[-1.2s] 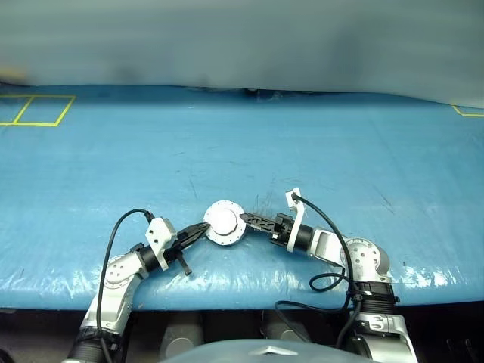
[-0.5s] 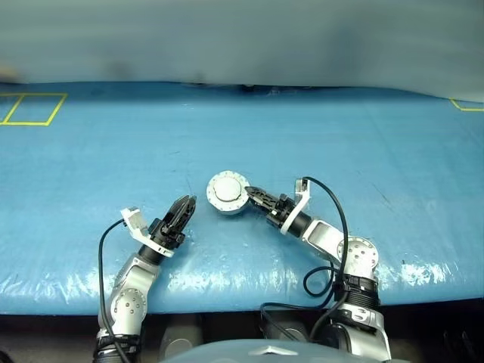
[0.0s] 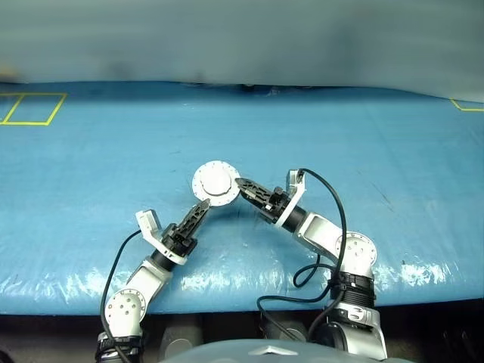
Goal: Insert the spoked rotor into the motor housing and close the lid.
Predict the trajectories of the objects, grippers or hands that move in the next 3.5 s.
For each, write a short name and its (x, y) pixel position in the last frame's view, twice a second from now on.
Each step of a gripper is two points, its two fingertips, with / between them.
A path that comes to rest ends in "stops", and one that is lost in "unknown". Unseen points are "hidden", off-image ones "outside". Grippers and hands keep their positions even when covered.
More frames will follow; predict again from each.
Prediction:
round silver motor housing with lid: (216, 184) (204, 200) (189, 190) (153, 165) (156, 164) (160, 163) (169, 160) (169, 160)
left gripper: (206, 206)/(209, 199) (207, 205)/(211, 195) (192, 191)/(194, 181) (157, 166)/(154, 154) (144, 166)/(142, 157) (132, 166)/(130, 160) (184, 182)/(208, 197) (206, 185)/(226, 207)
right gripper: (235, 179)/(237, 189) (223, 193)/(228, 202) (228, 185)/(233, 194) (244, 171)/(247, 178) (242, 174)/(245, 182) (240, 177)/(244, 186) (264, 176)/(283, 169) (268, 189)/(290, 172)

